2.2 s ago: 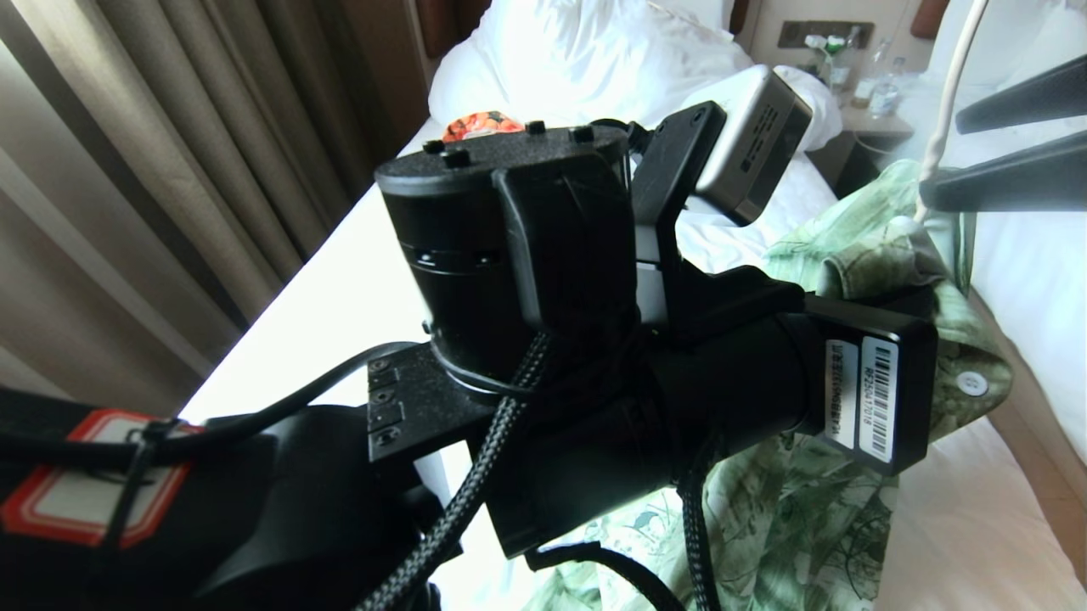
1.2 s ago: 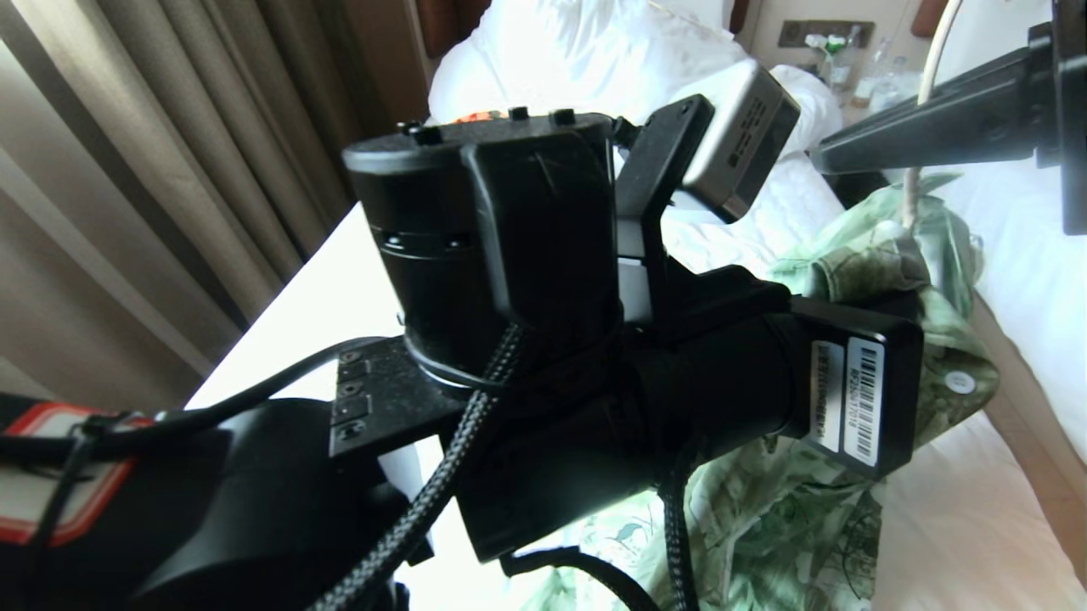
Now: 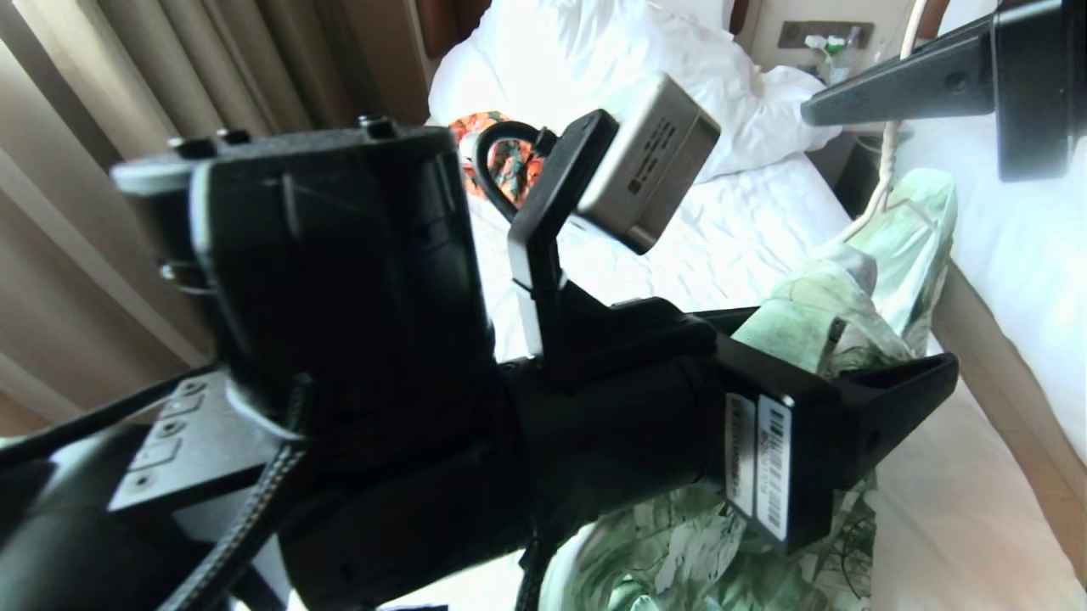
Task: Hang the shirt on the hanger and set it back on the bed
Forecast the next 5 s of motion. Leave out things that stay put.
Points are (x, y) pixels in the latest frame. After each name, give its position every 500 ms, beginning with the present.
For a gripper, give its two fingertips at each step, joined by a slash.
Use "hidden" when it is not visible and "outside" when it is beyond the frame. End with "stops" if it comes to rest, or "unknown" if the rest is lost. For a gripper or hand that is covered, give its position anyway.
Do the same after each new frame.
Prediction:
green floral shirt: (764, 433) (748, 432) (756, 416) (788, 391) (815, 360) (798, 305) (796, 299) (792, 297) (783, 296) stops
cream wire hanger: (853, 241) (841, 233) (853, 217) (905, 174) (948, 126) (930, 96) (923, 102) (910, 105) (889, 108) (882, 112) (880, 114)
robot's left gripper: (783, 317)/(931, 370) (668, 260)/(832, 303) (595, 215)/(656, 219) (501, 213)/(503, 213) (425, 227)/(426, 227) (417, 223)/(418, 223) (424, 242)/(425, 242) (444, 246)/(445, 246) (521, 246)/(559, 247) (552, 239)/(619, 240) (567, 242)/(632, 247)
robot's right gripper: (803, 89)/(808, 85) (818, 64)/(823, 61) (845, 33)/(850, 30) outside outside outside outside outside outside outside outside

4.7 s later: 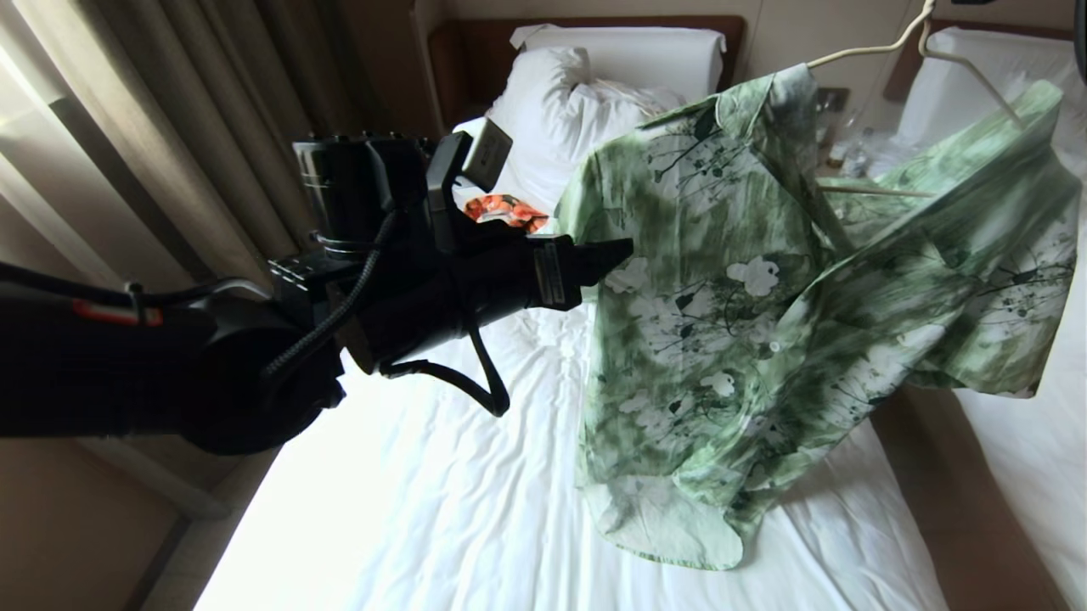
green floral shirt: (781, 297) (781, 298) (778, 298) (772, 297) (774, 298) (791, 295) (797, 262) (804, 228) (817, 208) stops
cream wire hanger: (880, 114) (879, 115) (878, 116) (878, 113) (886, 113) (895, 108) (900, 70) (906, 31) (915, 12) stops
robot's left gripper: (557, 243)/(629, 248) (576, 244)/(623, 247) (586, 267)/(587, 267) (555, 284)/(557, 284) (547, 287)/(548, 287) (514, 273)/(554, 269) (414, 307)/(417, 306) (291, 374)/(292, 374) (236, 412)/(237, 412) (217, 420)/(218, 419) (200, 421)/(202, 421)

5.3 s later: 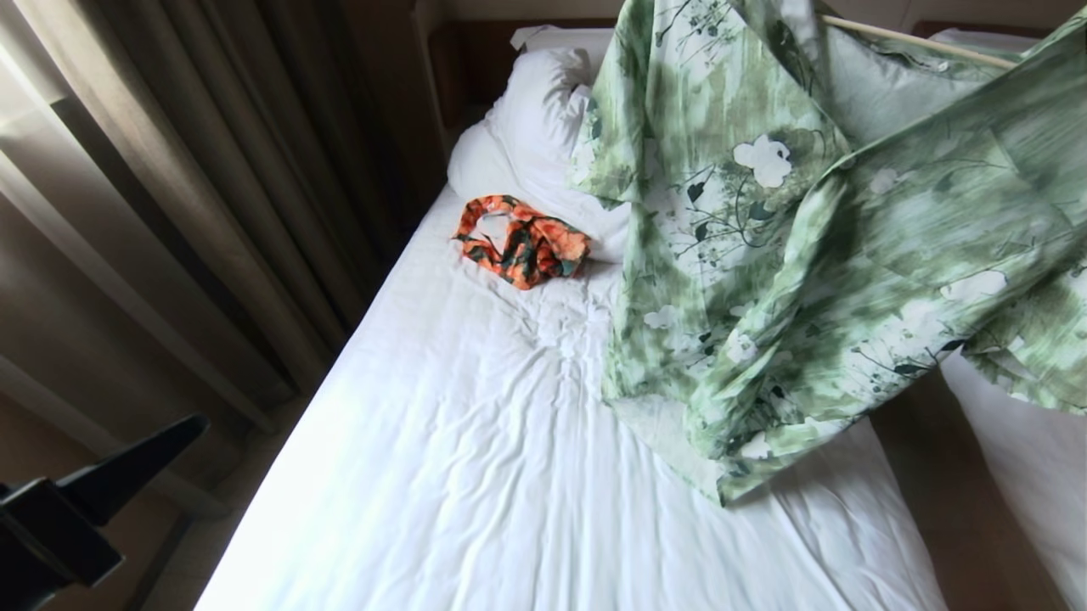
green floral shirt: (827, 210) (826, 210) (829, 234) (824, 254) (820, 274) (815, 292) (810, 298) (805, 304) (802, 309) (802, 311) (791, 311)
cream wire hanger: (931, 8) (930, 8) (926, 25) (903, 46) (879, 66) (857, 85) (849, 88) (841, 91) (835, 93) (832, 93) (817, 104)
robot's left gripper: (195, 424)/(197, 423) (191, 414)/(192, 414) (174, 364)/(175, 364) (242, 278)/(243, 278) (467, 213)/(469, 212) (617, 174)/(619, 173) (652, 188)/(688, 174) (626, 173)/(706, 138) (619, 129)/(719, 73) (645, 118)/(692, 92) (606, 93)/(608, 92)

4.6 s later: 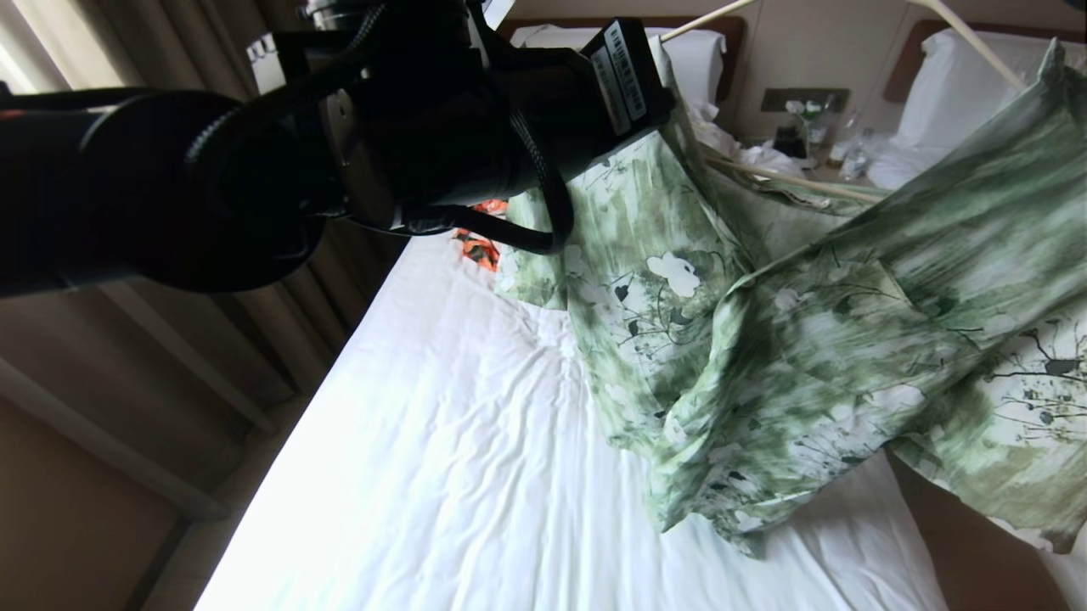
green floral shirt: (802, 311) (789, 311) (752, 307) (727, 317) (704, 344) (749, 427) (760, 476) (759, 487) stops
cream wire hanger: (832, 93) (813, 106) (776, 126) (735, 152) (684, 180) (684, 207) (691, 280) (778, 408) (780, 460) (744, 468) (744, 468)
robot's left gripper: (657, 112)/(672, 103) (582, 94)/(584, 93) (478, 177)/(480, 177) (477, 208)/(478, 207) (427, 257)/(468, 245) (388, 318)/(444, 297) (337, 353)/(340, 352) (269, 387)/(270, 386) (249, 391)/(250, 390) (229, 392)/(231, 392) (201, 416)/(203, 415)
robot's right gripper: outside outside outside outside (691, 25)/(695, 25) (665, 60)/(668, 60) (656, 131)/(660, 131) (715, 313)/(718, 312) (724, 354)/(738, 351) (719, 382)/(768, 369) (763, 359)/(764, 359)

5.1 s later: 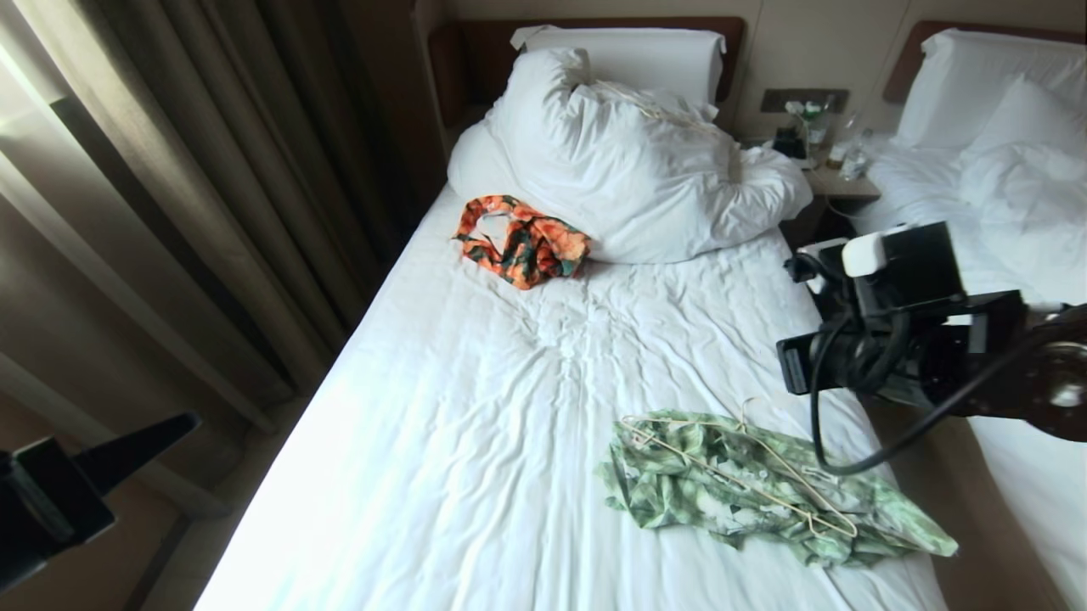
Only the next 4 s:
robot's left gripper: (186, 421)/(187, 421) (53, 492)/(55, 491) outside outside outside stops
robot's right gripper: (786, 343)/(788, 343) (988, 326)/(990, 326) outside outside outside outside outside stops

